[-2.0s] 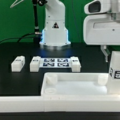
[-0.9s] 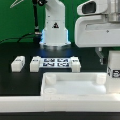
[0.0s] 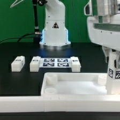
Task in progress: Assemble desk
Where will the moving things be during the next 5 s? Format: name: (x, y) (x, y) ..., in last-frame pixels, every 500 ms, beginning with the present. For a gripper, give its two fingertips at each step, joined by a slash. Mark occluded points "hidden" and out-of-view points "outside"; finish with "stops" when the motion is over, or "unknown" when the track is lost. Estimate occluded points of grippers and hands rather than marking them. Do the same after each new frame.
gripper: (112, 64)/(118, 67) (111, 63)/outside (106, 63)/outside (105, 64)/outside (110, 64)/outside (112, 63)/(119, 66) (115, 62)/(117, 66) (115, 61)/(118, 68) (119, 42)/outside (119, 43)/outside (119, 39)/outside

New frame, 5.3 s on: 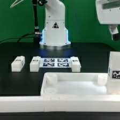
white desk leg with tags: (76, 64) (76, 64) (76, 64) (76, 64) (76, 64) (76, 64) (76, 64) (76, 64) (75, 64) (72, 61) (67, 53)
gripper: (117, 41)/outside (104, 53)/outside (94, 57)/(115, 58) (78, 62)/(98, 61) (76, 62)/(95, 60) (67, 60)/(85, 60) (67, 63)/(85, 63) (68, 65)/(85, 66) (72, 65)/(79, 66) (70, 62)/(78, 62) (60, 46)/(69, 45)

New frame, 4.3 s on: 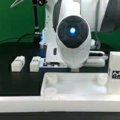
white desk leg with tags: (75, 64) (69, 56) (63, 49) (58, 44) (55, 52) (51, 57) (49, 59) (51, 64) (53, 69) stops
gripper: (71, 65)/(79, 66) (62, 48)/(71, 48) (61, 47)/(70, 46) (52, 36)/(63, 35) (50, 42)/(61, 42) (45, 40)/(57, 40) (43, 40)/(55, 41) (47, 47)/(59, 47) (48, 52)/(60, 53) (47, 52)/(64, 53) (42, 52)/(68, 54)

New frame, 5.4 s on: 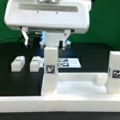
gripper: (31, 46)/(58, 48) (33, 43)/(60, 42) (43, 52)/(71, 50) (47, 54)/(66, 53) (48, 54)/(60, 53) (44, 54)/(54, 54) (47, 53)/(51, 55) (43, 55)/(62, 58) (39, 57)/(65, 57) (38, 59)/(63, 57) (45, 59)/(56, 59)

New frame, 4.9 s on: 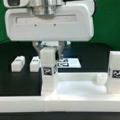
white desk leg with tags: (49, 70) (50, 70) (51, 70) (51, 70) (50, 70) (49, 70) (50, 70) (51, 71) stops
gripper: (45, 59)/(56, 59) (51, 58)/(56, 61) (55, 58)/(58, 62) (44, 58)/(62, 61) (36, 61)/(62, 58) (36, 62)/(59, 60) (44, 60)/(53, 62) (49, 61)/(50, 64) (42, 60)/(56, 64) (38, 61)/(62, 62) (38, 62)/(59, 61)

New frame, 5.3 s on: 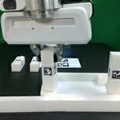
white desk leg with tags: (49, 71) (51, 71) (52, 71) stops
gripper: (43, 61)/(54, 61) (47, 60)/(54, 62) (51, 60)/(52, 64) (43, 60)/(62, 64) (38, 63)/(64, 62) (40, 63)/(61, 62) (46, 62)/(57, 63) (49, 62)/(53, 65) (50, 62)/(53, 66) (46, 63)/(63, 68) (38, 63)/(64, 63)

